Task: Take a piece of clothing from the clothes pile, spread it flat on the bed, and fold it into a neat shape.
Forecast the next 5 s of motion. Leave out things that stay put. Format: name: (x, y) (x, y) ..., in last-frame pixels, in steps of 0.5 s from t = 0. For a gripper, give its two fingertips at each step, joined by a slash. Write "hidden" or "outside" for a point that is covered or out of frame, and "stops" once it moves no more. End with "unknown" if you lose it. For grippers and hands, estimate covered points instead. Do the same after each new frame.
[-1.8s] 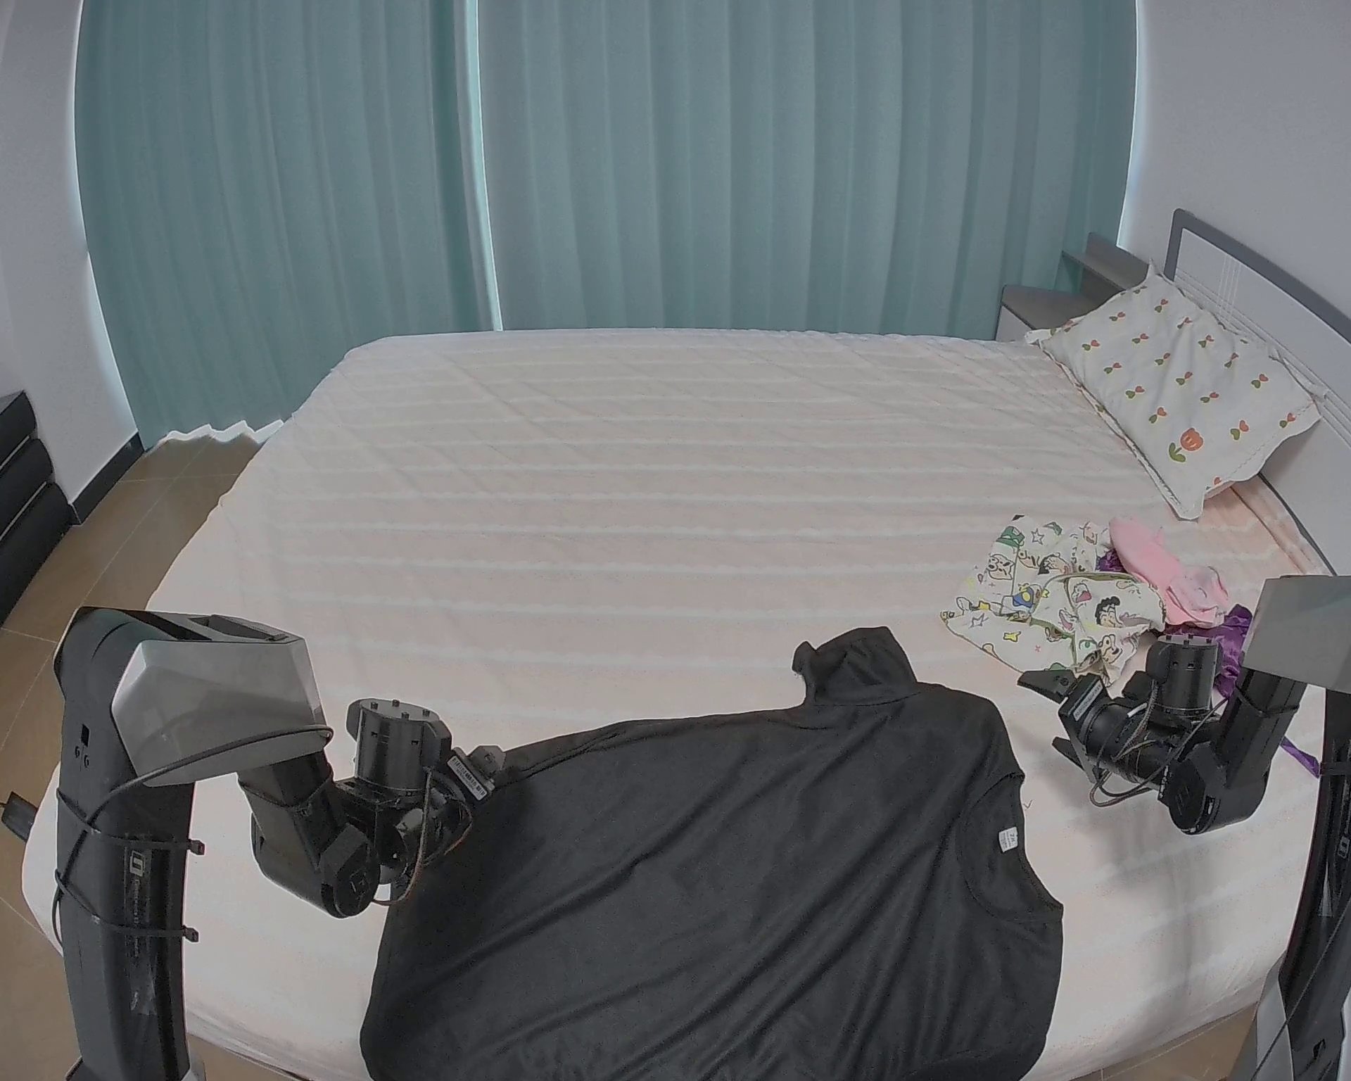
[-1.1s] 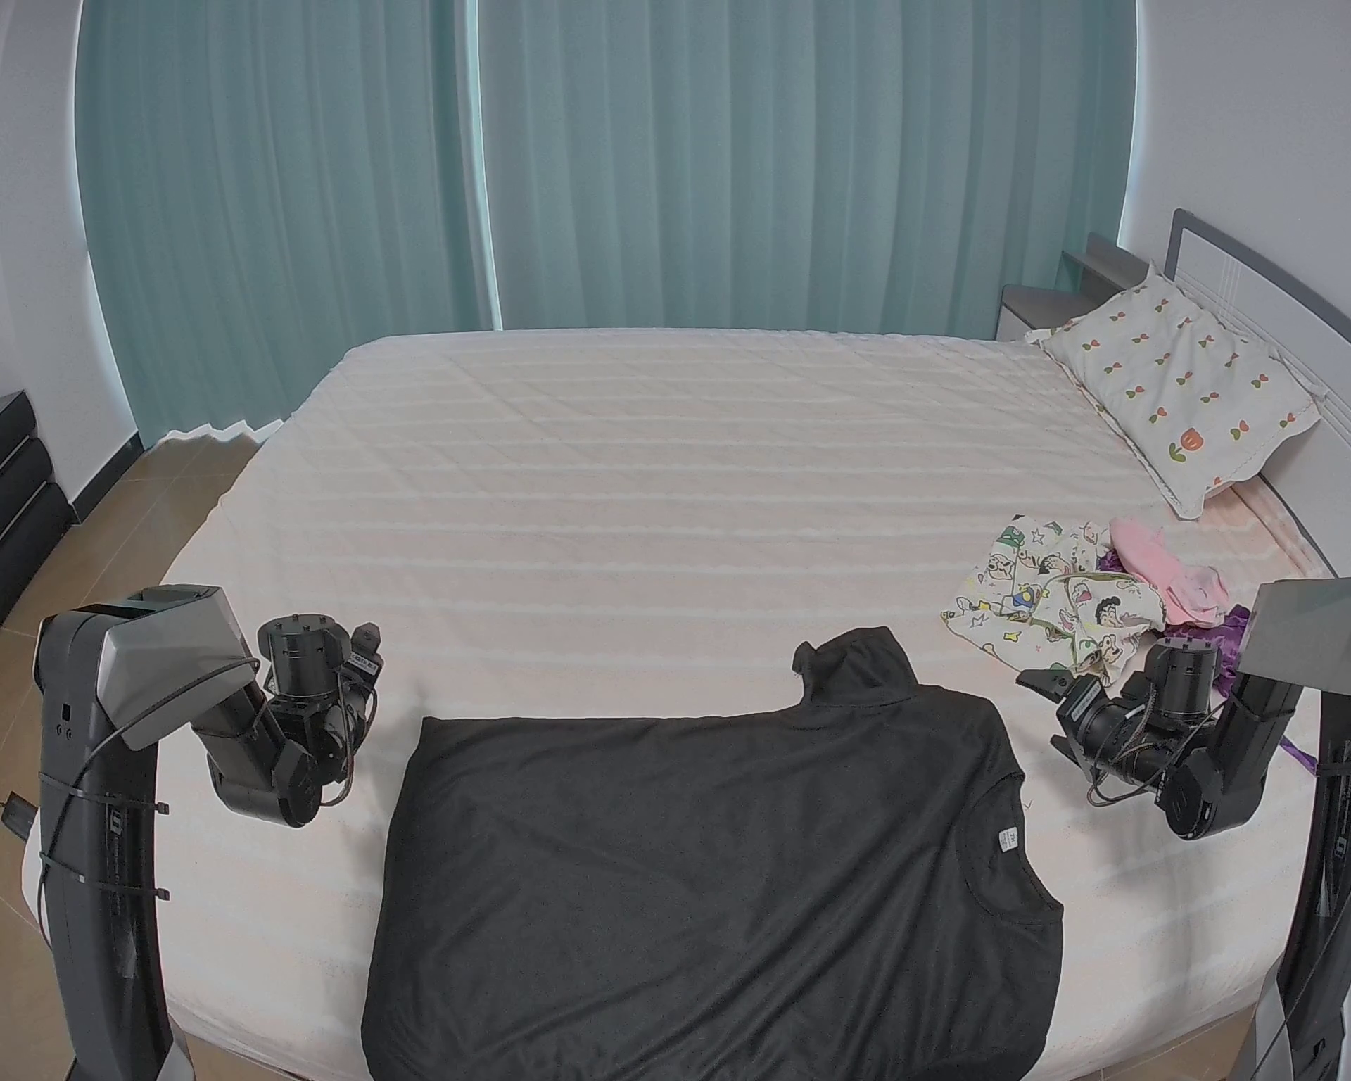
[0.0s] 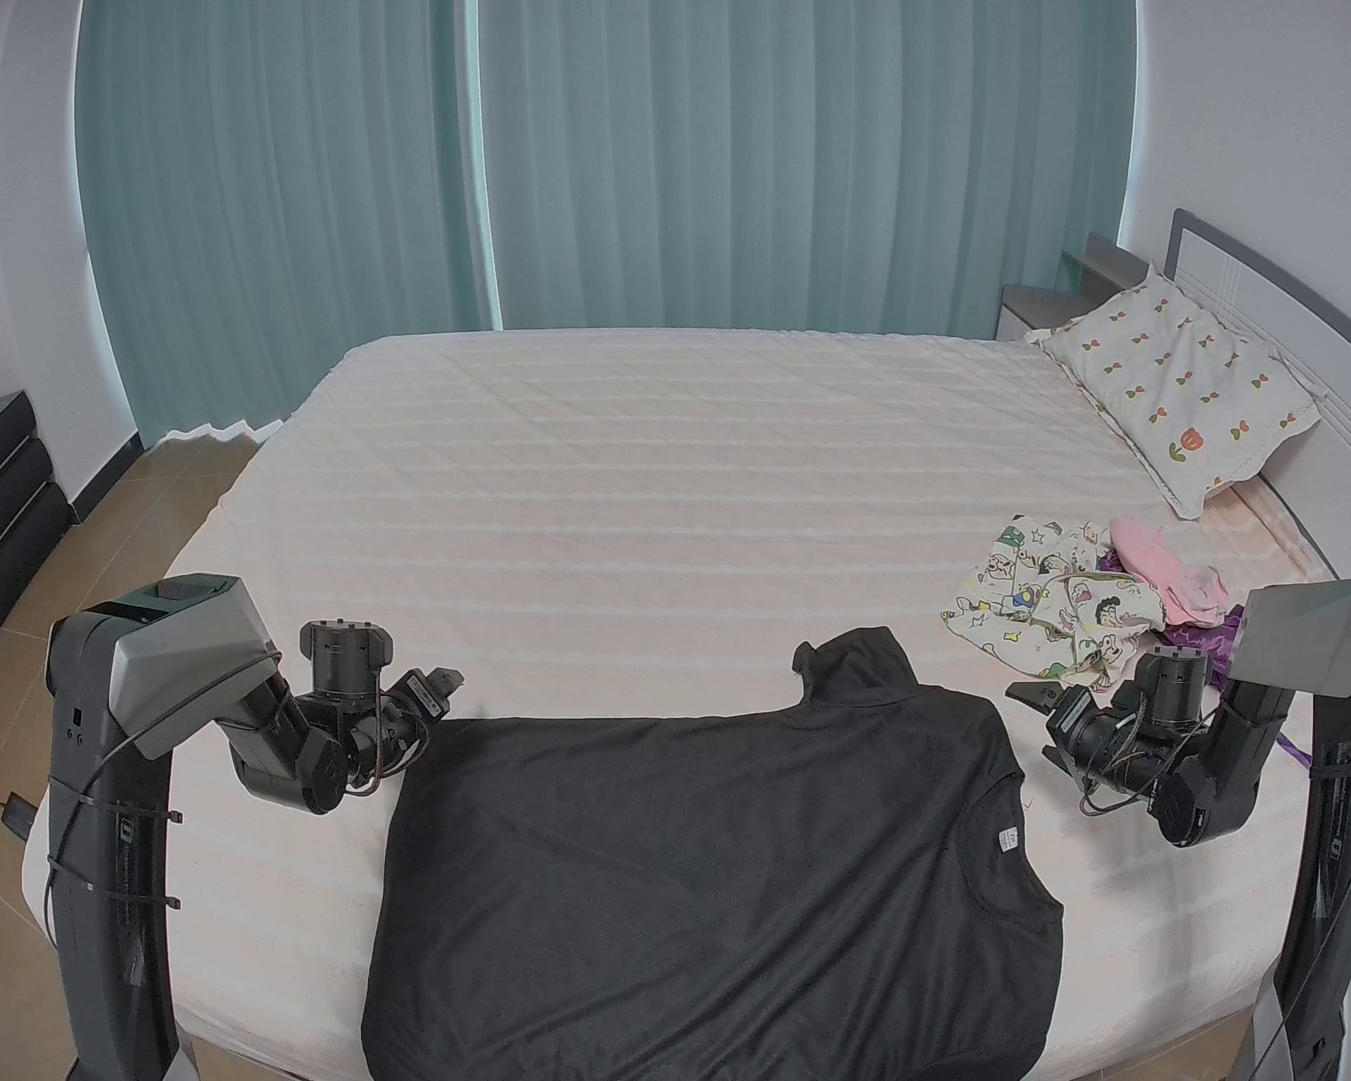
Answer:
black T-shirt: (720, 899) (720, 899) (709, 889) (709, 889) (709, 888) (709, 885) (711, 861) (718, 869) (716, 874) (717, 865) (724, 821)
robot's left gripper: (400, 733)/(458, 680) (431, 727)/(448, 713) (387, 686)/(390, 682) (387, 694)/(390, 690) (388, 695)/(391, 692) (388, 692)/(391, 689) (383, 659)/(386, 656) (394, 661)/(400, 654) (378, 698)/(425, 638) (364, 718)/(414, 652) (375, 837)/(431, 769)
robot's right gripper: (1013, 689)/(1047, 747) (1012, 688)/(1046, 746) (1003, 650)/(1038, 706) (937, 634)/(982, 676) (925, 664)/(956, 688) (953, 673)/(955, 675) (985, 606)/(987, 609) (983, 606)/(986, 608) (973, 599)/(1013, 645) (987, 586)/(1029, 638) (1010, 688)/(1050, 748)

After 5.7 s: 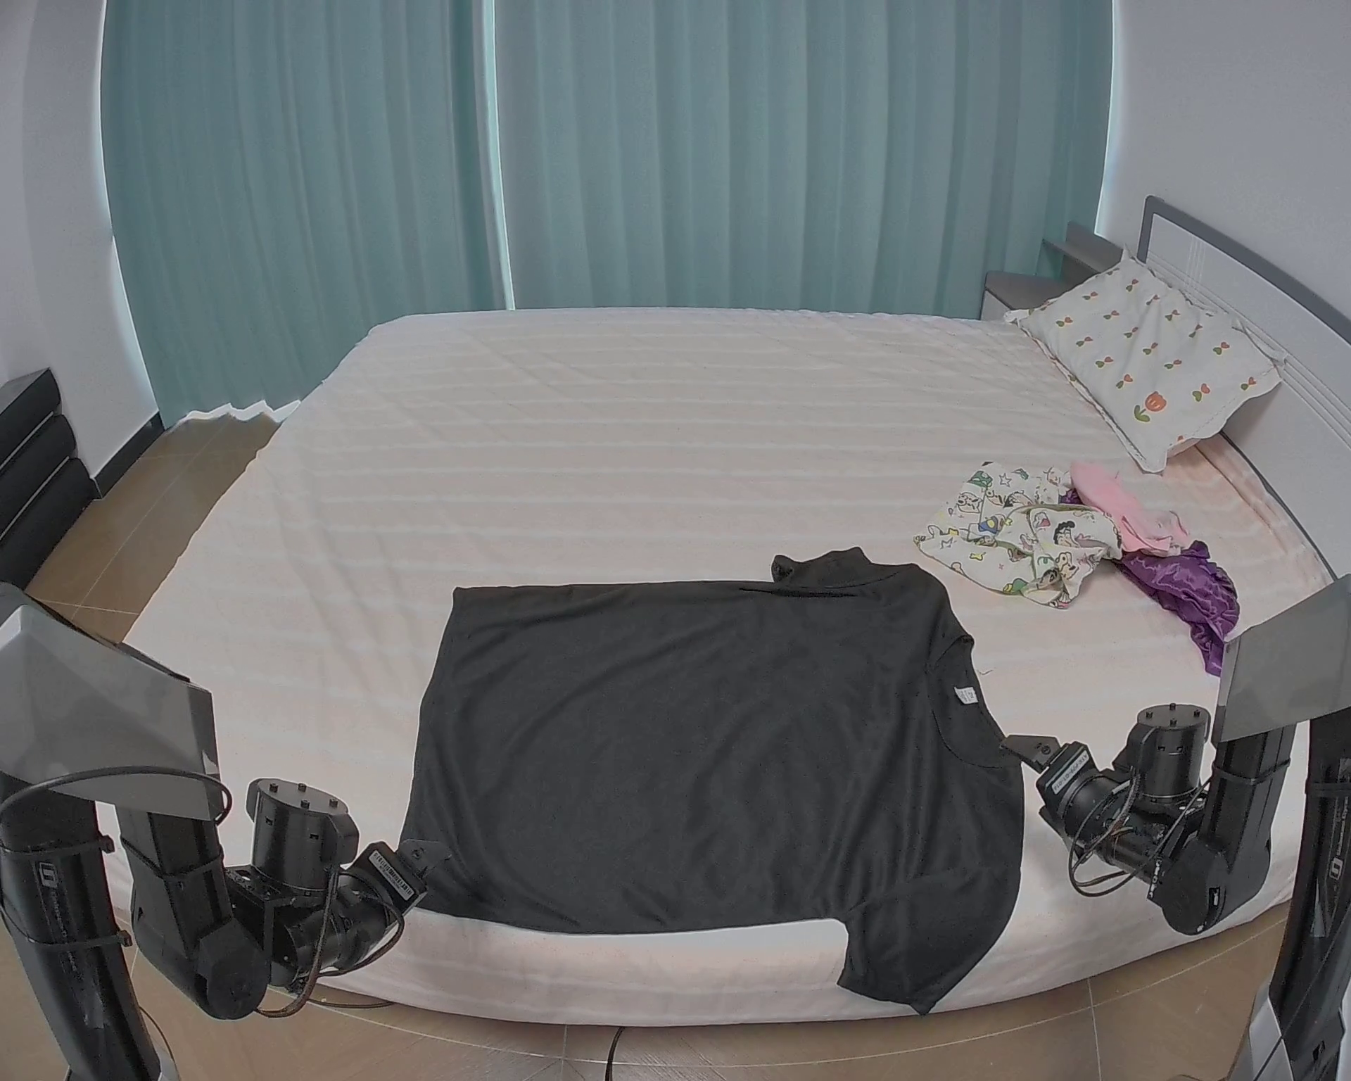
black T-shirt: (735, 760) (734, 752) (733, 743) (728, 745) (726, 745) (718, 735) (709, 724) (701, 714) stops
robot's left gripper: (381, 917)/(442, 853) (387, 913)/(457, 862) (408, 888)/(457, 856) (392, 898)/(396, 896) (387, 906)/(390, 904) stops
robot's right gripper: (1010, 741)/(1045, 807) (1004, 756)/(1040, 821) (1000, 758)/(1038, 822) (990, 804)/(1037, 850) (967, 814)/(1021, 843) (983, 768)/(986, 770) (963, 712)/(983, 720) (980, 724)/(1028, 756) (937, 835)/(993, 859) (916, 846)/(972, 872) (916, 849)/(956, 866)

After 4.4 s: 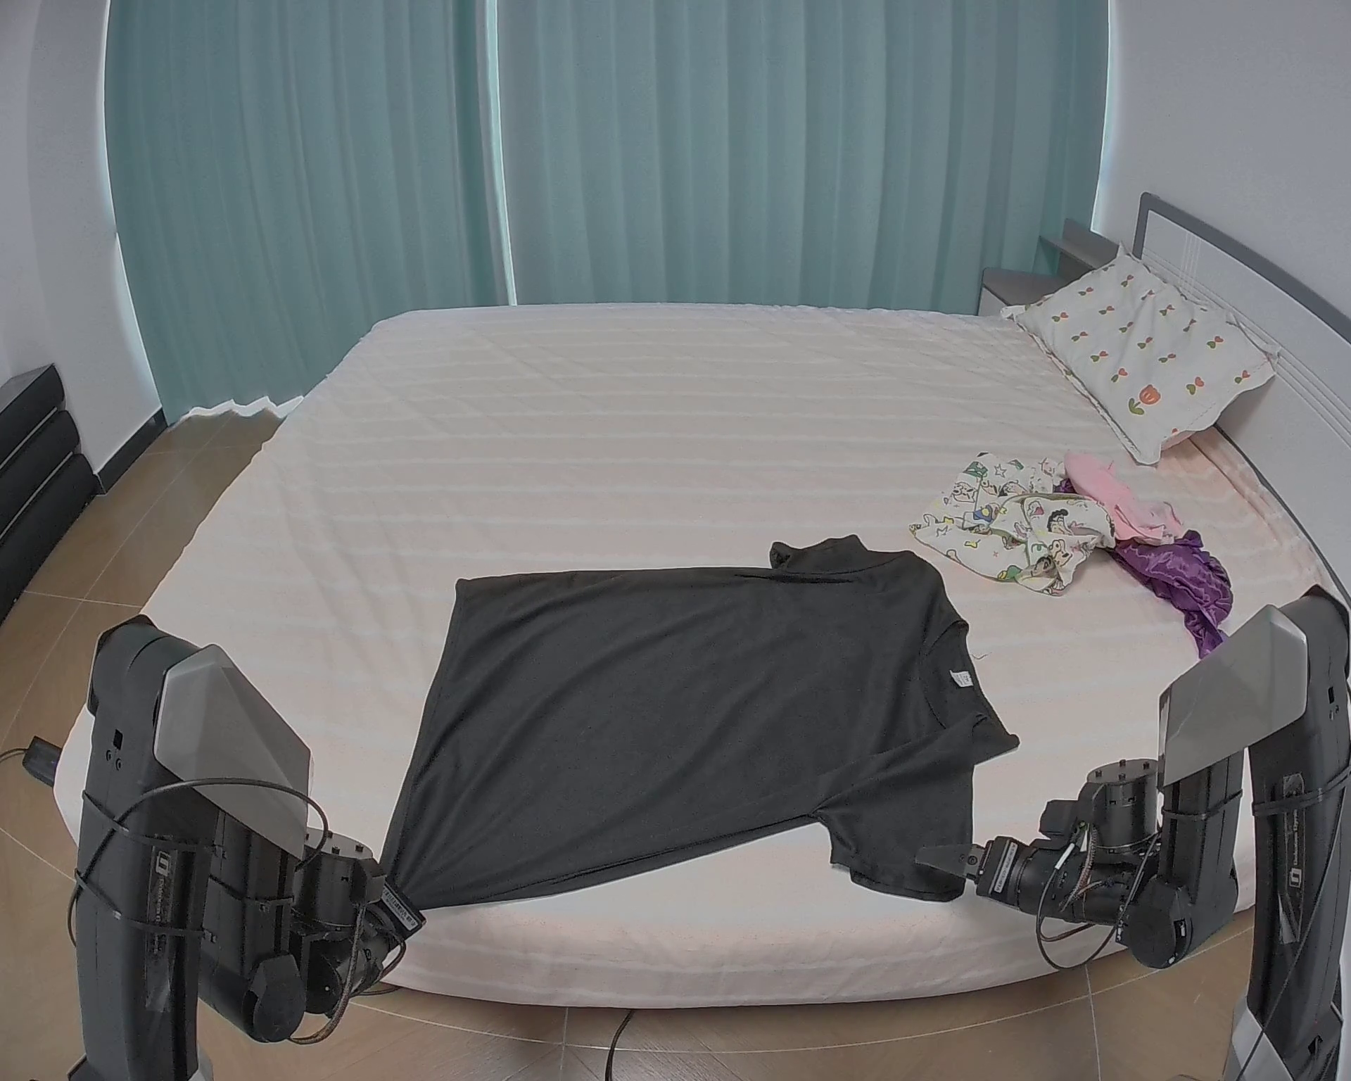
black T-shirt: (701, 714) (701, 714) (703, 716) (715, 737) (722, 747) (734, 755) stops
robot's left gripper: (386, 910)/(390, 907) (386, 909)/(390, 906) (386, 908)/(390, 905) (377, 883)/(381, 880) (362, 875)/(366, 872) (367, 946)/(372, 945) (385, 978)/(390, 977) (386, 942)/(472, 923) (414, 942)/(503, 945) (430, 915)/(517, 922) (423, 913)/(507, 917)
robot's right gripper: (923, 852)/(979, 876) (908, 844)/(963, 868) (959, 871)/(962, 872) (1003, 886)/(1006, 887) (1040, 931)/(1043, 932) (1065, 932)/(1069, 933) (1075, 939)/(1079, 939) (1074, 938)/(1078, 939) (1073, 929)/(1077, 929) stops

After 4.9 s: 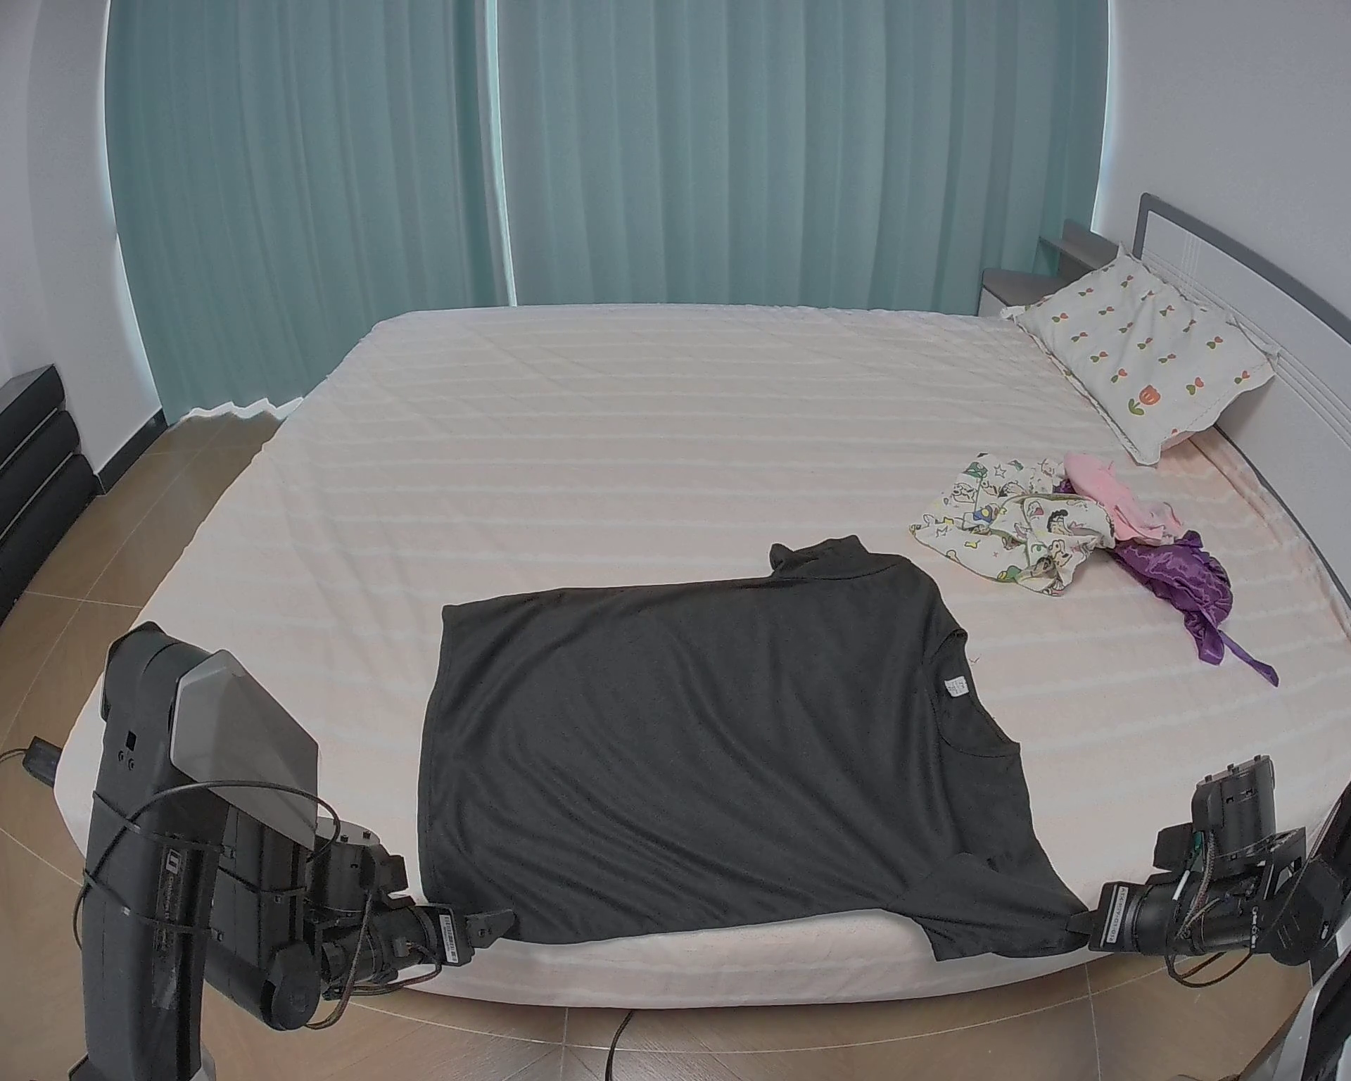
black T-shirt: (741, 760) (741, 760) (741, 760) (744, 765) (739, 769) (735, 758) (735, 737) (731, 728) stops
robot's left gripper: (424, 912)/(508, 916) (449, 915)/(477, 916) (432, 933)/(436, 933) (395, 926)/(400, 925) (378, 950)/(383, 949) (388, 871)/(393, 869) (404, 794)/(408, 791) (426, 761)/(429, 757) (426, 725)/(429, 721) stops
robot's right gripper: (1073, 920)/(1077, 921) (1073, 920)/(1076, 921) (1075, 928)/(1079, 929) (1089, 959)/(1093, 959) (1092, 943)/(1096, 942) (1081, 812)/(1085, 812) (1053, 712)/(1057, 713) (1026, 672)/(1029, 674) (1012, 678)/(1015, 680) (1011, 664)/(1013, 666) (1003, 672)/(1005, 674)

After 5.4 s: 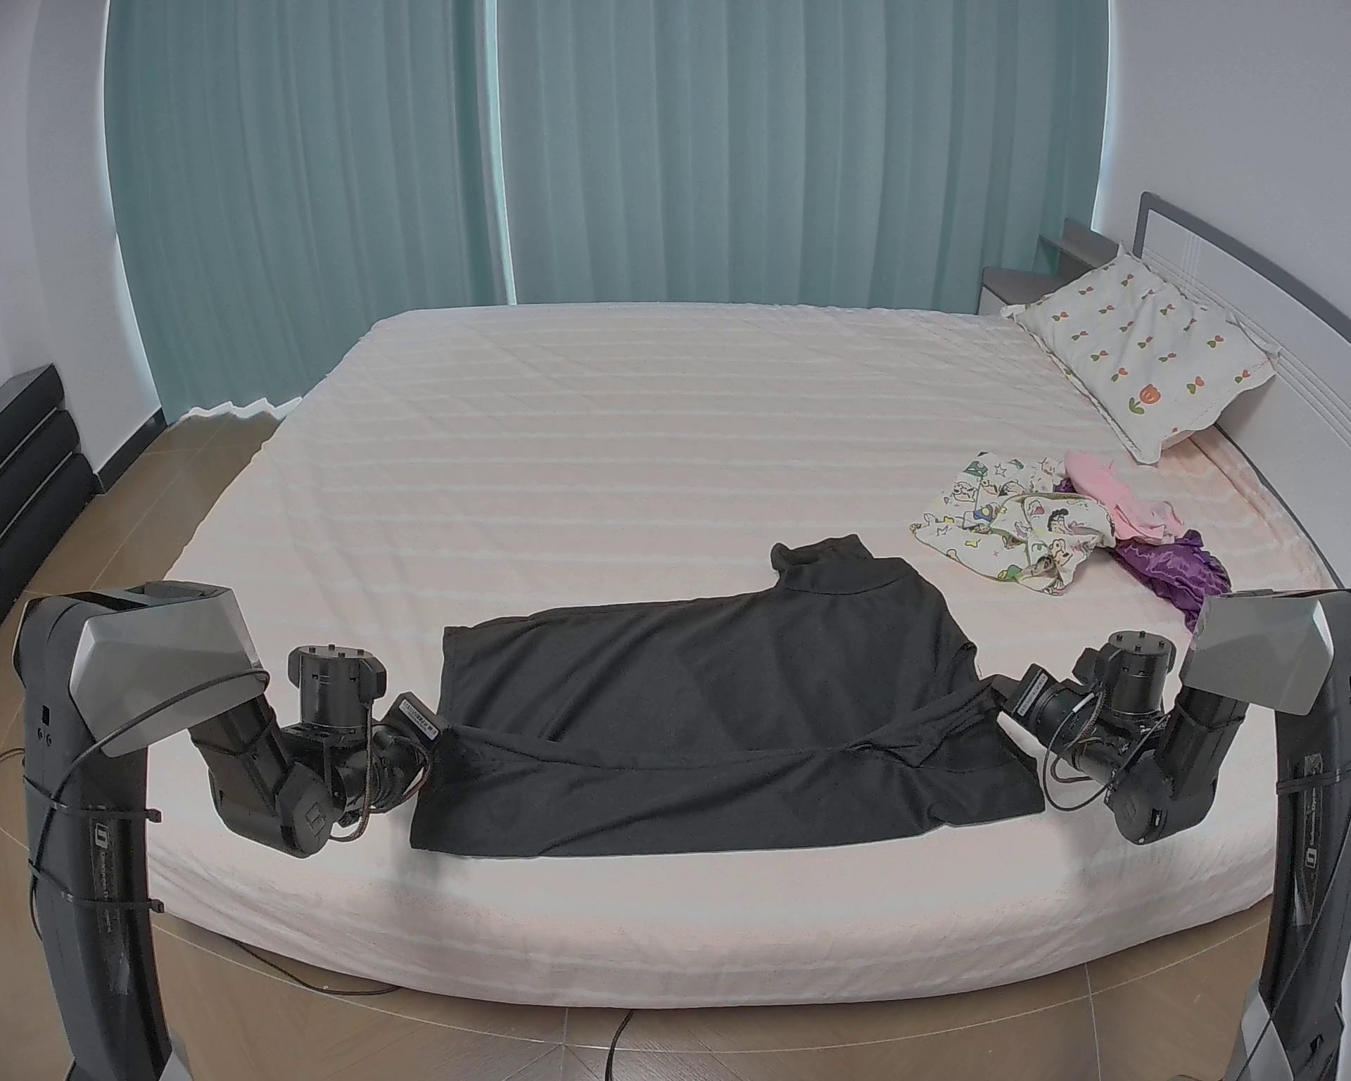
black T-shirt: (728, 722) (728, 722) (728, 722) (731, 747) (733, 762) stops
robot's left gripper: (428, 745)/(442, 726) (410, 779)/(459, 714) (395, 796)/(442, 728) stops
robot's right gripper: (998, 680)/(1001, 682) (992, 661)/(1032, 710) (1007, 649)/(1039, 707) (1006, 651)/(1039, 708) (952, 707)/(993, 763) (931, 721)/(975, 774) (927, 719)/(971, 771) (953, 746)/(955, 749) (966, 743)/(969, 746) (981, 787)/(985, 789) (959, 839)/(1037, 847)

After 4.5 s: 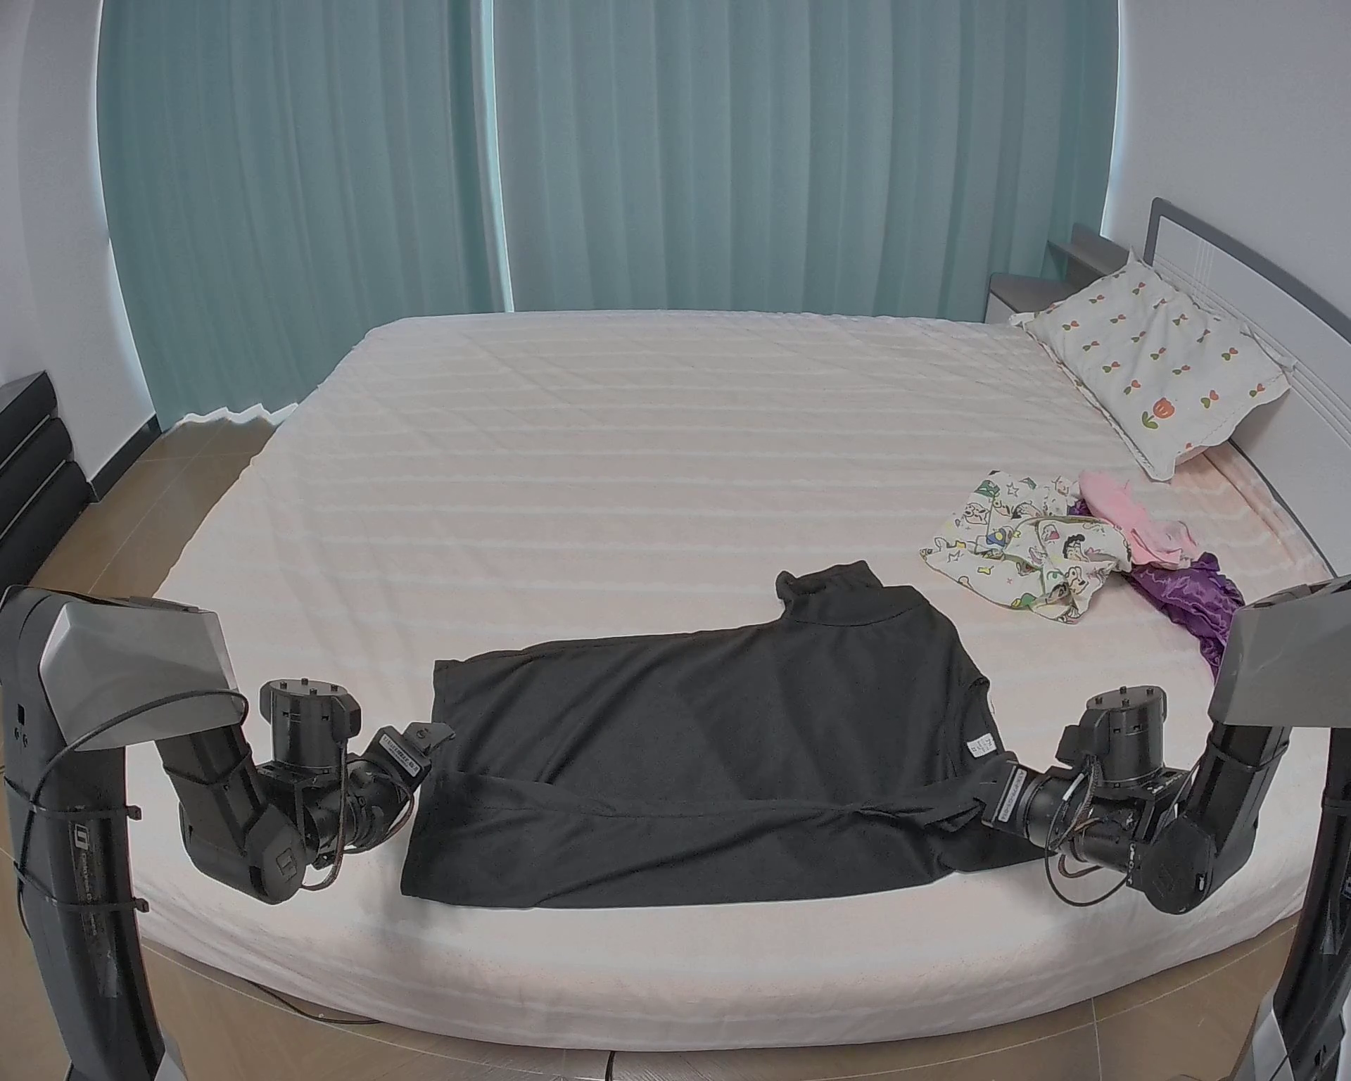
robot's left gripper: (400, 800)/(448, 733) (400, 800)/(448, 733) (400, 800)/(448, 733) (400, 800)/(448, 733) (400, 801)/(448, 734) (400, 800)/(447, 733) (401, 784)/(455, 725) (410, 816)/(473, 768) (415, 837)/(445, 820) (407, 858)/(411, 856) (363, 854)/(435, 816)
robot's right gripper: (981, 787)/(985, 789) (959, 839)/(1037, 847) (973, 780)/(1036, 808) (965, 778)/(1016, 808) (1003, 779)/(1006, 781) (1013, 776)/(1017, 778) (985, 759)/(1040, 795) stops

